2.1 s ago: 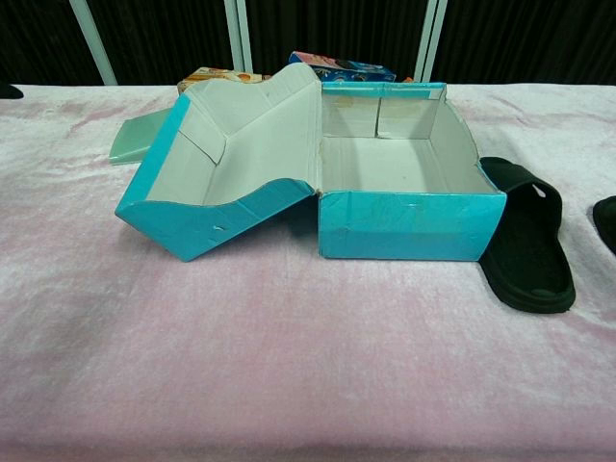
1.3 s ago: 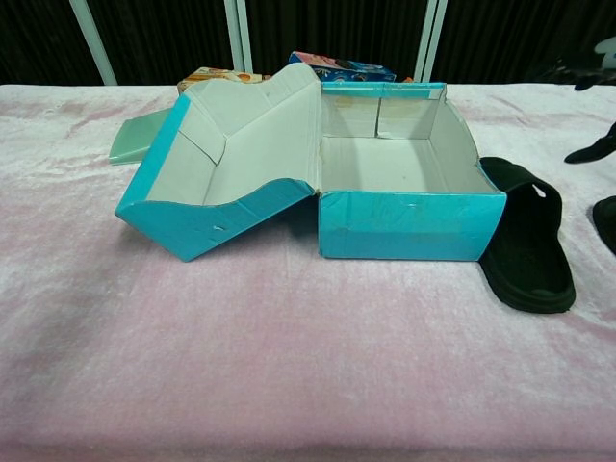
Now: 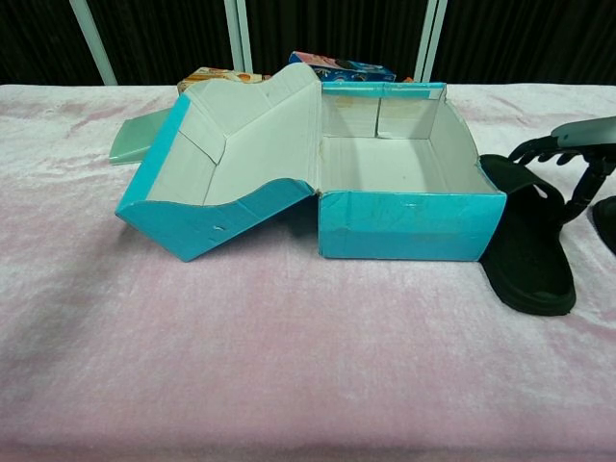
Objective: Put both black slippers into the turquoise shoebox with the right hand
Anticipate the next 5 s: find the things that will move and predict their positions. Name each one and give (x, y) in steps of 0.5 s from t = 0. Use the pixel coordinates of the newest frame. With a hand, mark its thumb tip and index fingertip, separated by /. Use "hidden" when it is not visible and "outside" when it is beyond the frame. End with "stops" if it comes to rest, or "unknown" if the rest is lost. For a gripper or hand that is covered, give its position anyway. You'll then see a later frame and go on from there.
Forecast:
black slipper: (525, 234) (552, 244) (575, 171) (558, 81) (447, 40) (403, 82) (376, 103) (353, 108) (355, 115) (363, 135) (366, 163)
turquoise shoebox: (313, 169) (308, 171) (307, 172) (307, 172) (307, 172) (307, 172) (307, 174) (307, 176) (308, 177) (311, 183) (322, 198)
right robot hand: (552, 221)/(508, 160) (563, 210)/(518, 170) (605, 137)/(560, 93) (584, 64)/(551, 12) (472, 47)/(451, 7) (426, 85)/(417, 37) (402, 101)/(398, 52) (385, 103)/(380, 54) (387, 108)/(383, 59) (393, 132)/(386, 82) (396, 163)/(379, 111)

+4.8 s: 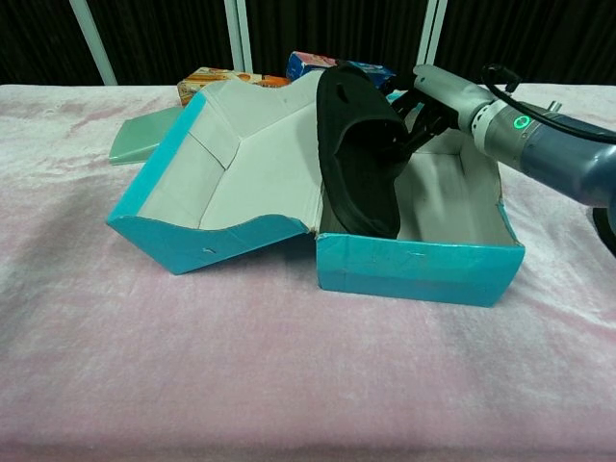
black slipper: (362, 154) (372, 176) (391, 201) (395, 204) (400, 207) stops
black slipper: (614, 228) (614, 228) (614, 228) (614, 228) (614, 228) (614, 228) (614, 228) (614, 228) (614, 230) (614, 226) (614, 127)
turquoise shoebox: (317, 192) (329, 207) (345, 225) stops
right robot hand: (390, 157)/(381, 109) (405, 173)/(375, 114) (418, 188)/(373, 134) (422, 188)/(375, 132) (447, 183)/(402, 110) (526, 143)/(501, 104) (591, 154)/(582, 121) (614, 217)/(610, 160) (614, 231)/(604, 170) outside outside

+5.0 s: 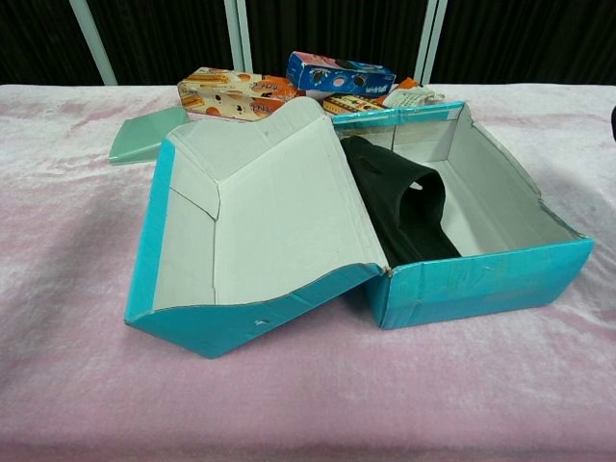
black slipper: (400, 207) (400, 207) (400, 207) (400, 207) (400, 207) (411, 214) (422, 216) (433, 205) stops
black slipper: (614, 127) (597, 77) (509, 96) (460, 110) (456, 144) (456, 193) (464, 202) (475, 199) (502, 191) stops
turquoise shoebox: (346, 222) (346, 222) (346, 222) (346, 222) (346, 222) (360, 225) (366, 228) stops
right robot hand: outside (614, 46)/(589, 19) (522, 39)/(489, 14) (471, 47)/(434, 19) (462, 95)/(429, 55) (463, 156)/(423, 106) (479, 171)/(439, 103) (500, 178)/(446, 87) (540, 161)/(478, 65) (542, 91)/(482, 54) (546, 113)/(490, 92)

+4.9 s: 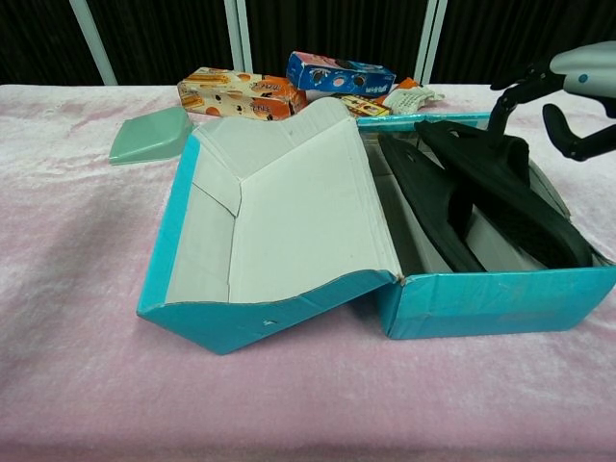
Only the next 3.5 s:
black slipper: (433, 207) (437, 204) (442, 203) (446, 202) (437, 206) (424, 211) (430, 206) (426, 205)
black slipper: (502, 191) (494, 197) (494, 199) (500, 197) (499, 198) (491, 200) (500, 195) (498, 194)
turquoise shoebox: (368, 226) (368, 226) (370, 226) (371, 225) (371, 225) (371, 224) (379, 220) (377, 220)
right robot hand: (548, 107)/(491, 88) (537, 138)/(485, 111) (536, 160)/(488, 128) (548, 154)/(500, 119) (535, 145)/(489, 111) (504, 149)/(464, 118) (517, 147)/(479, 114) outside

